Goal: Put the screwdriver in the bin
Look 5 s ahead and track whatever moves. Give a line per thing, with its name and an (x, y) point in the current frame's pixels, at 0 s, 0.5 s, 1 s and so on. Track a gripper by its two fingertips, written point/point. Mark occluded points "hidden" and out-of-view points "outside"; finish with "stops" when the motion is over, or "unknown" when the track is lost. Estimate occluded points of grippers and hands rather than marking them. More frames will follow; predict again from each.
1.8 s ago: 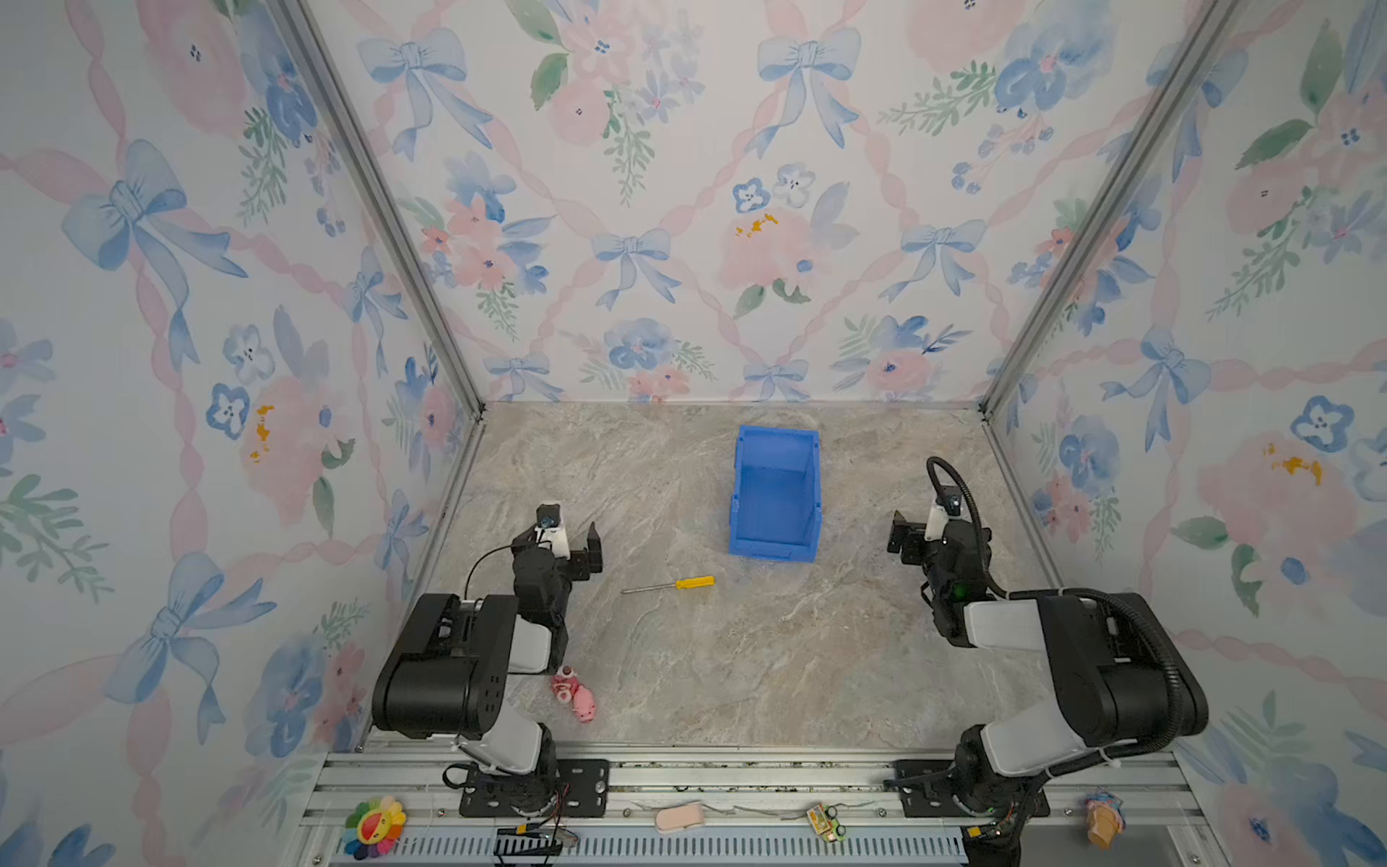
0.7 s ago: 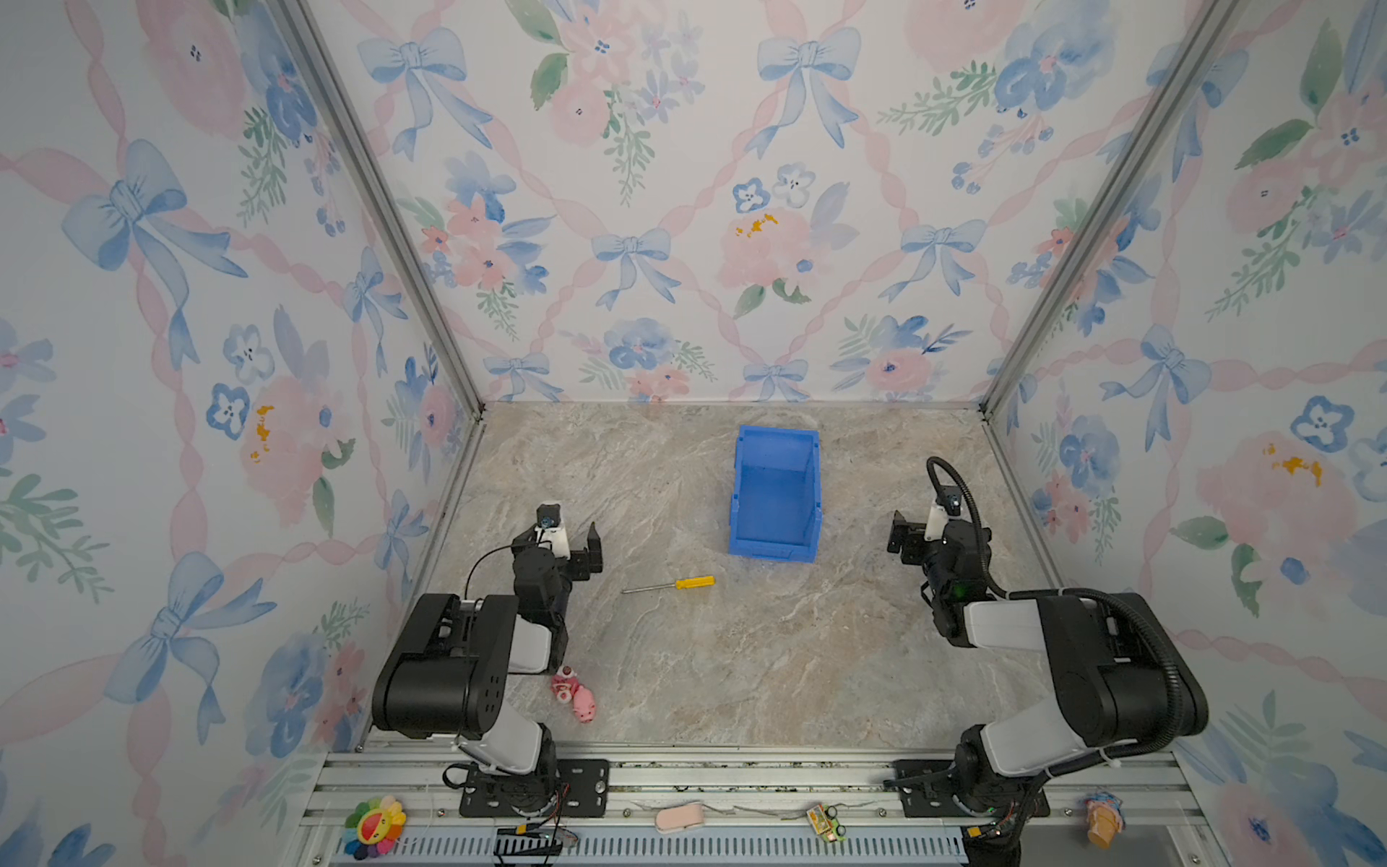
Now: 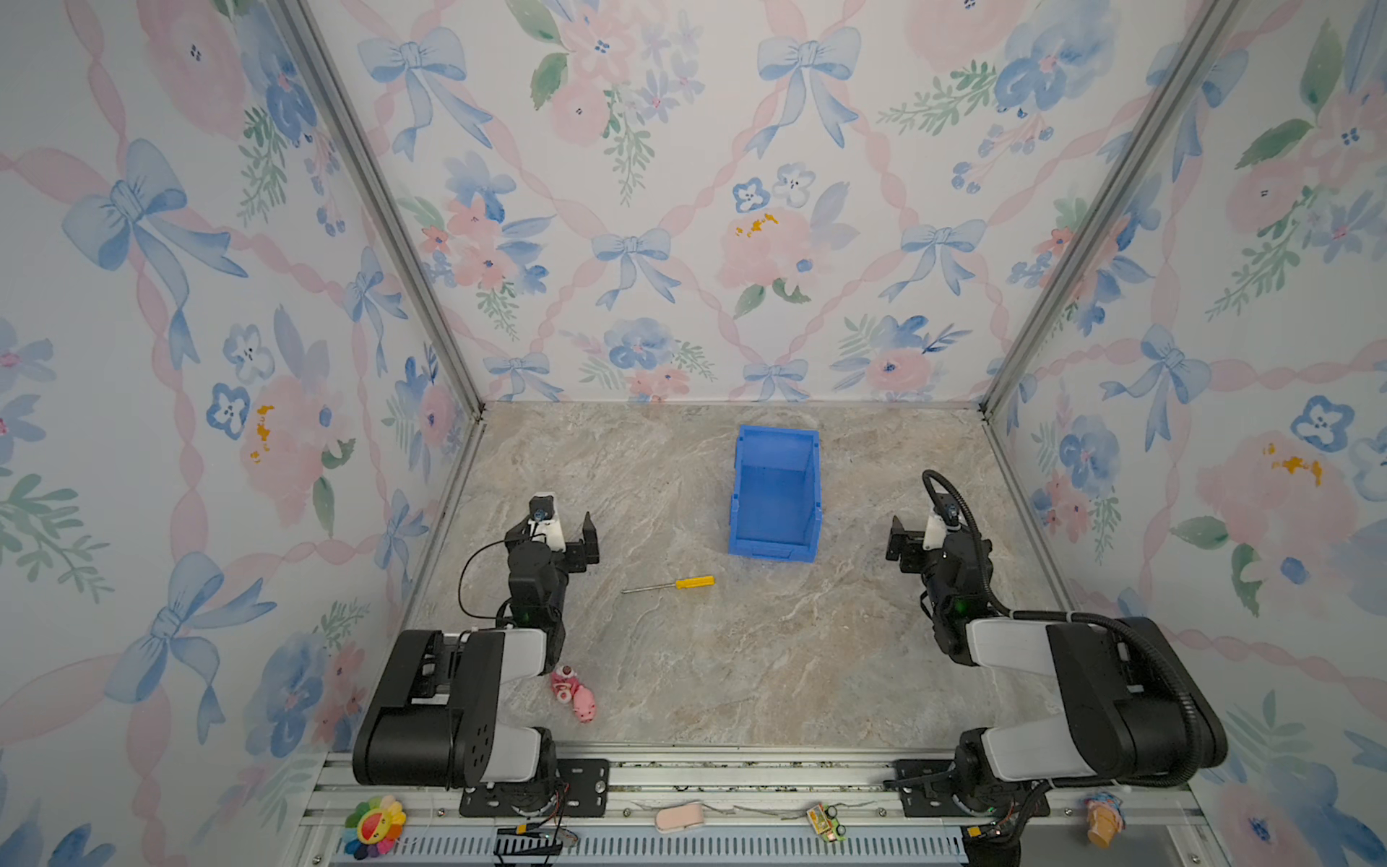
left gripper: (524, 518)/(587, 516) (523, 517)/(587, 513) (522, 516)/(587, 509) (594, 520)/(651, 522) (649, 552)/(694, 571) (673, 564)/(704, 586) (689, 574)/(707, 593) (696, 586)/(709, 598) (700, 591)/(711, 599) (704, 595)/(715, 604) (712, 597)/(723, 606)
right gripper: (895, 518)/(962, 520) (900, 517)/(968, 519) (906, 516)/(973, 518) (866, 499)/(933, 496) (832, 522)/(896, 511) (836, 526)/(901, 515) (844, 527)/(909, 516) (847, 525)/(914, 515) stops

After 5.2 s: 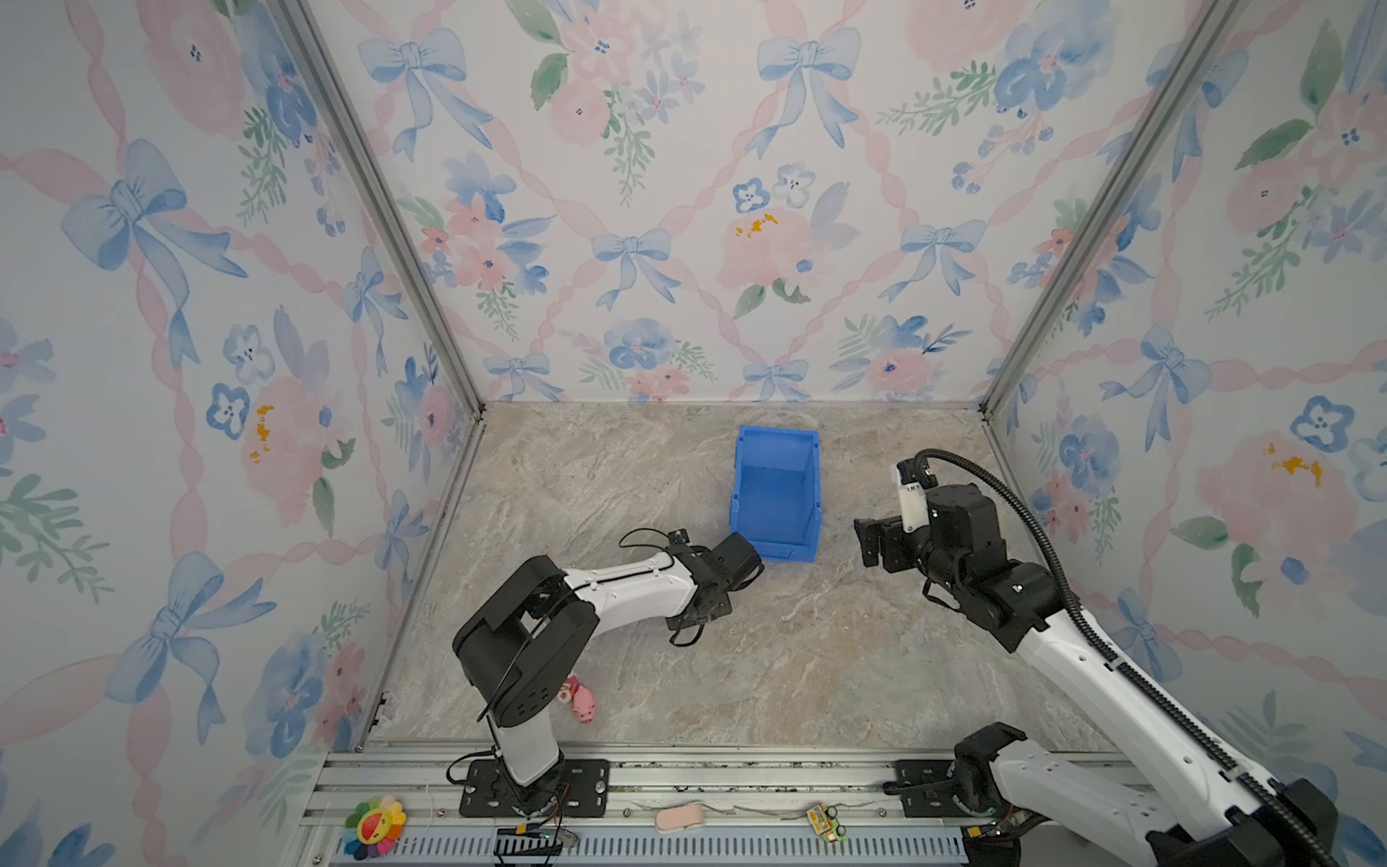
left gripper: (715, 598)/(726, 607) (741, 555)/(754, 561) (782, 507)/(795, 512) (778, 515)/(791, 517) (778, 522)/(791, 525) (769, 525)/(798, 529) (756, 518)/(802, 527) (666, 540)/(721, 556) (568, 558)/(633, 568) (528, 574)/(598, 569) (517, 568)/(583, 558)
right gripper: (856, 522)/(921, 514) (869, 520)/(936, 516) (882, 520)/(949, 518) (886, 518)/(954, 516) (886, 518)/(954, 516) (889, 516)/(956, 516) (908, 512)/(977, 516) (930, 546)/(995, 556) (931, 570)/(994, 577) (923, 568)/(987, 574) (909, 542)/(972, 545)

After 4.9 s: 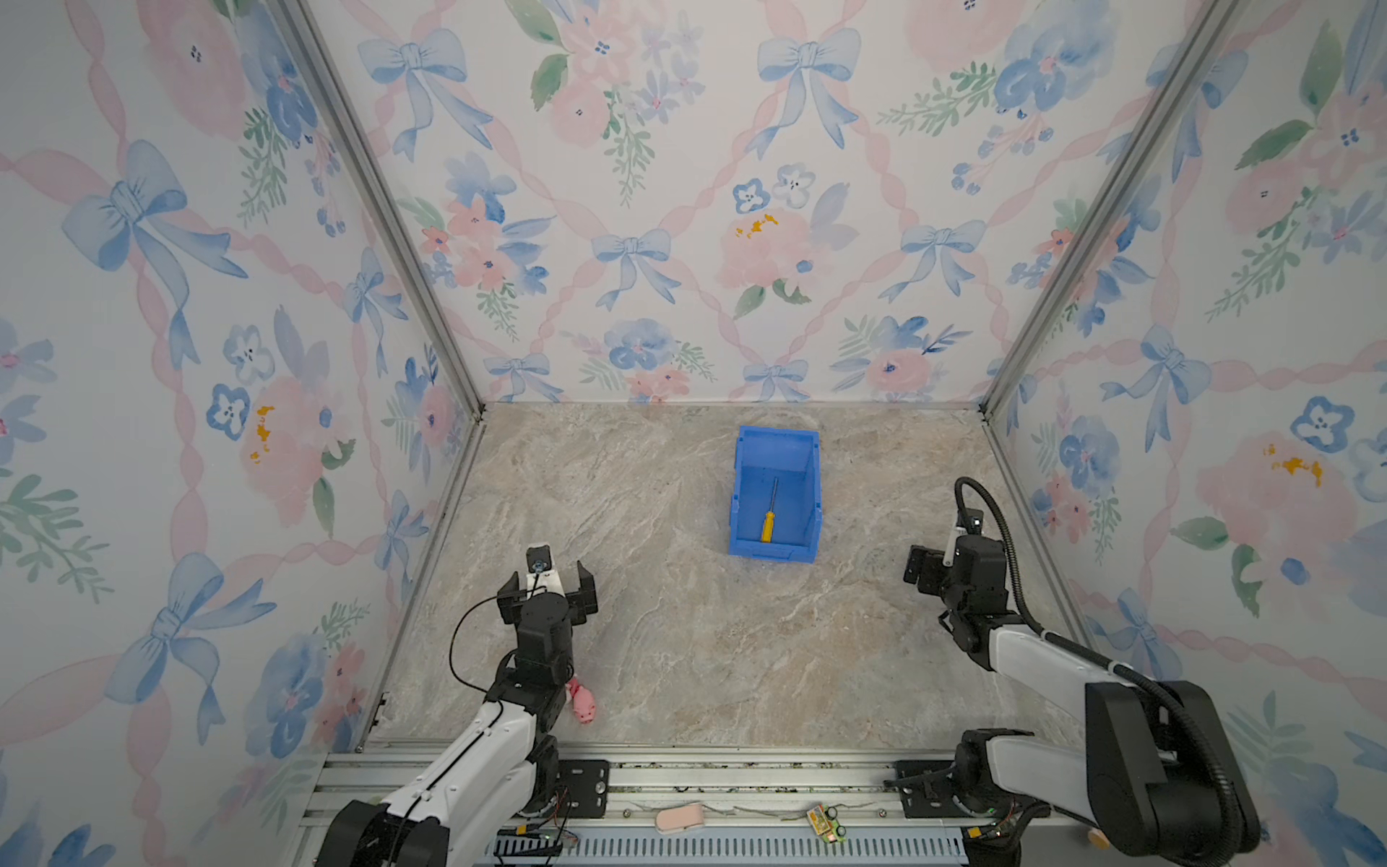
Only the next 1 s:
left gripper: (514, 574)/(581, 564) (529, 542)/(594, 538) (532, 533)/(594, 530)
right gripper: (912, 548)/(975, 553) (895, 516)/(960, 516) (894, 516)/(960, 514)

